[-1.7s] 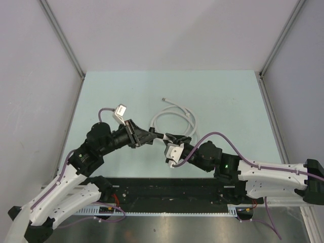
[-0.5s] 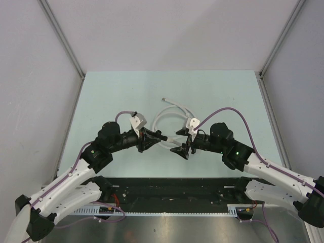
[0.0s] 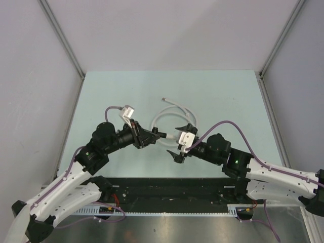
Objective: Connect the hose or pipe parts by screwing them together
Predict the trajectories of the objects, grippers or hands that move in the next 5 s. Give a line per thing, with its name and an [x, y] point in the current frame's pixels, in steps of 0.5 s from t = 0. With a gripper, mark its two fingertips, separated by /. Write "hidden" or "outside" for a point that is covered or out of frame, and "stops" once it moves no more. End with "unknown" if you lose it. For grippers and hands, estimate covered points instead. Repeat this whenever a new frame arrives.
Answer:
black T-shaped fitting: [156, 135] [158, 138] [160, 142] [162, 145] [157, 136] [155, 134] [156, 136] [158, 139] [160, 143] [155, 135] [154, 138]
left gripper: [159, 134]/[159, 137] [161, 137]/[161, 140] [162, 141]/[162, 145] [164, 143]/[163, 149] [159, 136]/[159, 140] [157, 134]/[157, 136] [158, 135]/[158, 138] [160, 138]/[159, 143] [161, 141]/[160, 147] [157, 136]/[157, 139] [157, 138]/[157, 140]
right gripper: [175, 128]/[167, 150] [171, 135]/[166, 146] [168, 141]/[165, 148] [171, 145]/[167, 155] [174, 136]/[166, 154] [172, 132]/[166, 149] [168, 134]/[165, 142] [167, 138]/[164, 146] [171, 141]/[167, 151] [180, 128]/[171, 150] [171, 134]/[166, 148]

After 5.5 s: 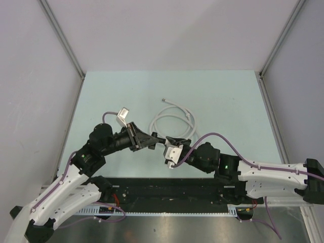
black T-shaped fitting: [155, 140] [158, 141] [160, 142] [154, 134] [153, 138] [154, 141] [157, 144] [159, 146] [152, 132] [151, 138] [153, 139]
left gripper: [158, 139]/[158, 141] [160, 141]/[160, 144] [162, 140]/[161, 146] [156, 134]/[156, 138] [155, 137]/[155, 140] [156, 140]/[156, 142] [159, 143]/[158, 147] [161, 144]/[160, 149] [155, 133]/[155, 136] [154, 136]/[154, 139] [155, 138]/[155, 140]
right gripper: [166, 137]/[164, 145] [166, 140]/[164, 147] [173, 140]/[168, 152] [178, 129]/[170, 148] [173, 130]/[164, 148] [166, 137]/[162, 147] [166, 143]/[162, 151] [169, 145]/[165, 155] [174, 129]/[165, 149] [166, 132]/[161, 145] [164, 136]/[161, 145]

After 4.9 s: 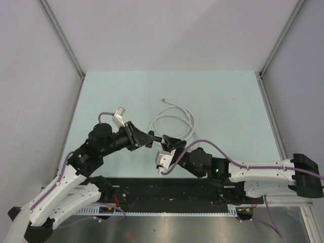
black T-shaped fitting: [152, 139] [157, 141] [160, 142] [154, 135] [152, 141] [156, 141] [161, 141] [156, 136] [156, 138] [156, 137] [161, 136]
left gripper: [155, 137]/[155, 140] [160, 142]/[159, 146] [162, 142]/[161, 146] [157, 135]/[157, 137] [155, 139]/[155, 141] [158, 141]/[157, 145] [163, 141]/[162, 146] [159, 136]/[158, 139] [159, 137]/[159, 139] [159, 138]/[159, 140] [164, 136]/[163, 141]
right gripper: [164, 135]/[161, 144] [166, 141]/[163, 147] [169, 139]/[165, 154] [171, 127]/[162, 149] [163, 134]/[161, 145] [163, 139]/[161, 147] [168, 140]/[165, 148] [174, 129]/[166, 147] [170, 131]/[164, 145] [165, 135]/[162, 143] [170, 136]/[166, 144]

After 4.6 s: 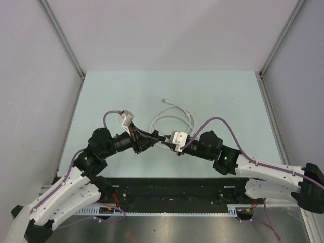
black T-shaped fitting: [156, 137] [163, 136] [157, 132] [156, 137] [158, 139] [159, 141] [153, 133] [147, 134] [147, 136] [150, 139] [155, 137]
left gripper: [159, 138]/[159, 140] [166, 136]/[165, 141] [160, 132]/[160, 135] [159, 136]/[159, 138] [161, 138]/[161, 141] [161, 141]/[161, 146] [156, 134]/[156, 137] [150, 132]/[150, 135] [150, 134]/[150, 137] [152, 137]/[152, 140] [157, 138]/[157, 140]
right gripper: [165, 136]/[162, 143] [172, 136]/[168, 144] [172, 128]/[165, 147] [168, 133]/[163, 145] [168, 137]/[165, 144] [169, 140]/[165, 150] [172, 129]/[165, 148] [165, 129]/[158, 146] [162, 130]/[157, 144] [162, 135]/[159, 144] [167, 136]/[163, 146]

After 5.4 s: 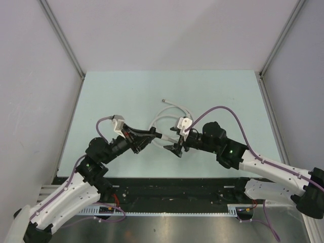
black T-shaped fitting: [154, 133] [155, 136] [153, 137] [155, 135] [155, 134] [156, 138] [158, 137] [153, 133] [134, 130] [132, 146] [132, 147]
coiled white hose: [174, 125] [174, 126] [174, 126] [174, 126] [174, 126] [174, 126] [174, 127] [174, 127] [171, 129] [171, 131] [171, 132]
left gripper: [156, 134]/[155, 137] [156, 135]/[156, 138] [155, 136]/[155, 138] [157, 135]/[157, 138] [157, 133]/[157, 136] [158, 137]/[158, 140] [161, 137]/[160, 141] [156, 132]/[155, 136] [136, 128]/[134, 132] [135, 138]/[130, 141] [129, 118]/[140, 134]
right gripper: [170, 129]/[164, 147] [163, 130]/[159, 144] [160, 134]/[157, 143] [166, 128]/[160, 145] [168, 130]/[160, 148] [164, 136]/[161, 145] [167, 135]/[163, 146] [177, 127]/[173, 144] [184, 129]/[194, 143] [188, 131]/[196, 144] [191, 129]/[199, 142]

